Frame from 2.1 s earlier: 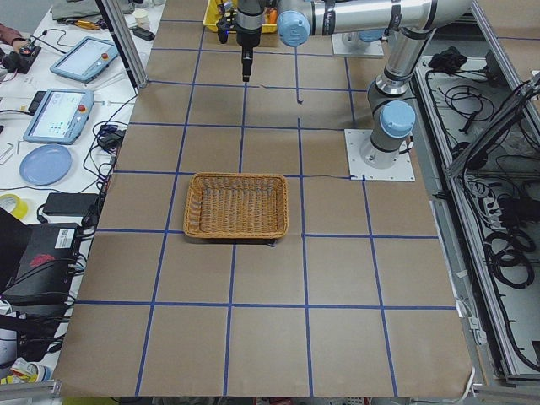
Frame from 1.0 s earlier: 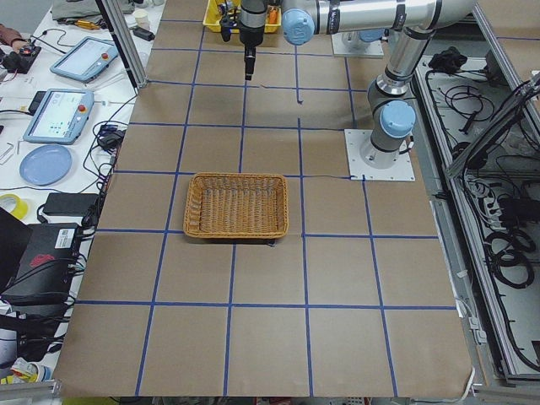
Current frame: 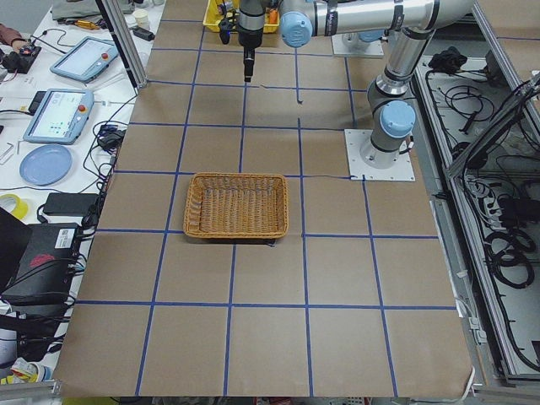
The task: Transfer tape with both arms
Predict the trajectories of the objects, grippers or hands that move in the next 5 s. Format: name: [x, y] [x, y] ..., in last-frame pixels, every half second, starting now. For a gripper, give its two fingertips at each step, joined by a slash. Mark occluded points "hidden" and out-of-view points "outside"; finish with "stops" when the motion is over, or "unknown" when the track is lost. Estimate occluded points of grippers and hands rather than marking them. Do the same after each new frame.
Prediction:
robot's right gripper: outside outside outside outside outside outside outside outside outside [248, 6]/[239, 0] [248, 10]/[244, 7]

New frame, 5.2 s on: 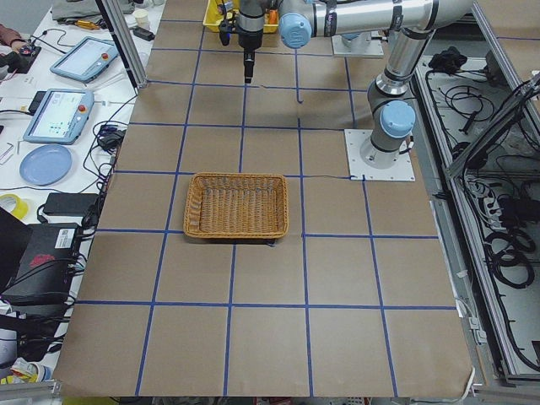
robot's left gripper: [248, 84]/[248, 66] [248, 84]/[248, 67] [248, 84]/[248, 67] [250, 86]/[250, 69] [250, 86]/[250, 69] [250, 86]/[250, 69] [249, 86]/[249, 69] [249, 86]/[249, 69] [246, 90]/[245, 73] [224, 97]/[223, 79] [216, 95]/[215, 77]
robot's right gripper: [246, 8]/[244, 7] outside outside [225, 34]/[224, 32] [227, 63]/[226, 61] [218, 74]/[217, 71] [218, 76]/[217, 69] [223, 46]/[221, 34] outside outside outside

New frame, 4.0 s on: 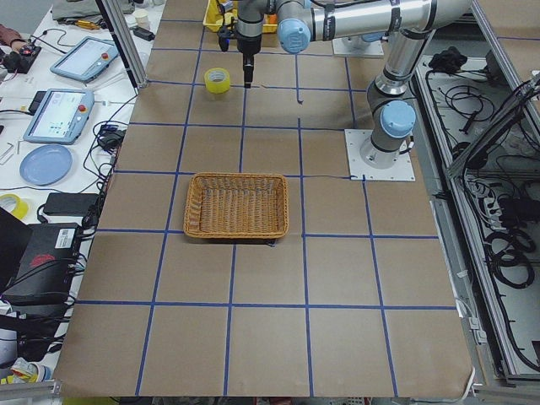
yellow tape roll: [217, 81] [217, 81] [217, 81] [217, 81] [217, 81] [214, 77] [212, 84] [214, 112] [215, 140] [223, 174] [232, 201]
robot's left gripper: [247, 90]/[246, 73] [225, 97]/[224, 79] [216, 95]/[215, 77] [218, 94]/[217, 76] [219, 93]/[218, 77] [218, 91]/[218, 86] [211, 82]/[211, 78] [202, 95]/[202, 90] [208, 142]/[208, 136] [224, 198]/[224, 192] [235, 215]/[235, 209]

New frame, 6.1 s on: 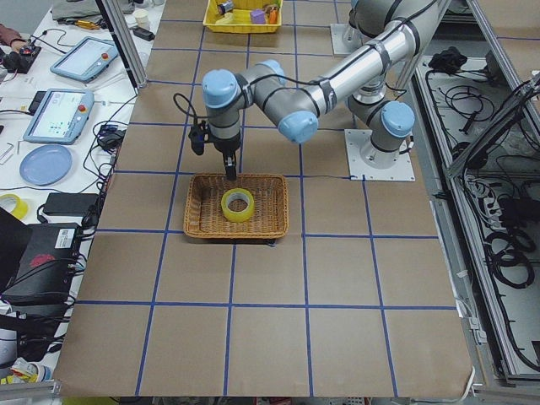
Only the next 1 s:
robot's left gripper: [233, 179]/[230, 156] [227, 102]/[225, 83] [231, 75]/[233, 57]

